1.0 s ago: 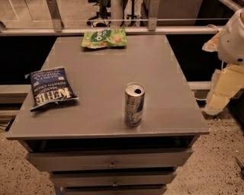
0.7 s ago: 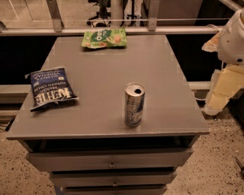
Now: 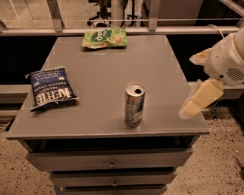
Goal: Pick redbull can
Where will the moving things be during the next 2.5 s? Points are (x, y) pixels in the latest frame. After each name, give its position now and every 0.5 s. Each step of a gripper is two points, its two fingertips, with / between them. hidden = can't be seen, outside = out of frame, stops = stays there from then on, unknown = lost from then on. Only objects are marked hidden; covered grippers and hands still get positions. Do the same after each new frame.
robot gripper: (191, 59)/(182, 116) (166, 64)/(157, 118) (149, 70)/(140, 124) (138, 76)/(128, 132) (132, 88)/(123, 125) (127, 97)/(120, 115)

